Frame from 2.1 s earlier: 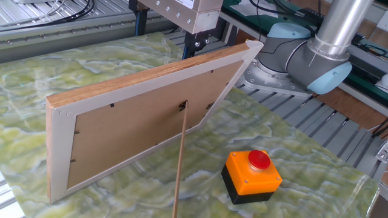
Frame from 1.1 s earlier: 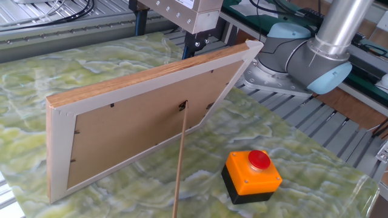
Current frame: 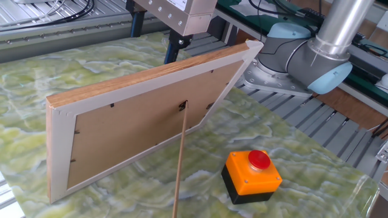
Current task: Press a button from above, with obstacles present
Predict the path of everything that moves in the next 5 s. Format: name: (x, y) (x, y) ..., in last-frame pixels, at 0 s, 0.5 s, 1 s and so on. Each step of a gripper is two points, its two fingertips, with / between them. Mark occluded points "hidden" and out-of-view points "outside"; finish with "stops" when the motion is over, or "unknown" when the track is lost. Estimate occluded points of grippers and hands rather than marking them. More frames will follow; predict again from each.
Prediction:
gripper: (151, 54)/(148, 52) (150, 54)/(147, 52) (148, 50)/(146, 48) (152, 54)/(149, 51) (157, 56)/(154, 54) (157, 56)/(154, 54) (153, 53)/(150, 51) (153, 52)/(150, 50) (165, 29)/(162, 27) (192, 24)/(189, 22) (221, 33)/(217, 31)

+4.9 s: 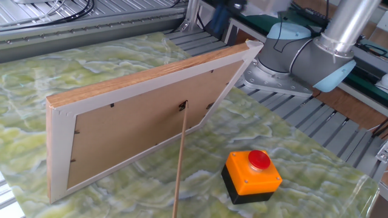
gripper: (215, 31)/(212, 29) (228, 34)/(224, 31) (223, 27)/(219, 25) (236, 34)/(233, 31) (258, 53)/(254, 51) (258, 61)/(254, 59) (252, 60)/(248, 58) (251, 61)/(247, 58) (255, 62)/(250, 60) (277, 71)/(272, 68) (310, 113)/(305, 110)

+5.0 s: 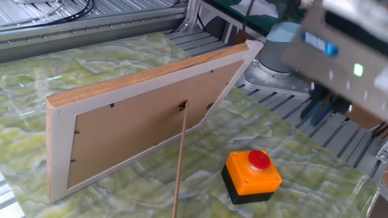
gripper: (310, 113)/(305, 110) (298, 134)/(293, 131) (289, 143)/(284, 141) (283, 152)/(279, 149) (271, 144)/(267, 143) (263, 135)/(259, 135) (258, 138)/(255, 138) (275, 151)/(273, 152) (289, 152)/(287, 154) (281, 151)/(279, 153) (271, 153)/(269, 155)

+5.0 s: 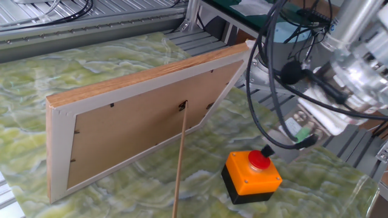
gripper: (270, 153)/(268, 155) (263, 158)/(261, 160) (262, 161)/(260, 163) (261, 159)/(260, 160) (263, 159)/(261, 161) (263, 160)/(261, 162) (262, 162)/(260, 164) (263, 164)/(261, 166) (278, 157)/(276, 159) (297, 156)/(295, 157) (317, 150)/(314, 150)

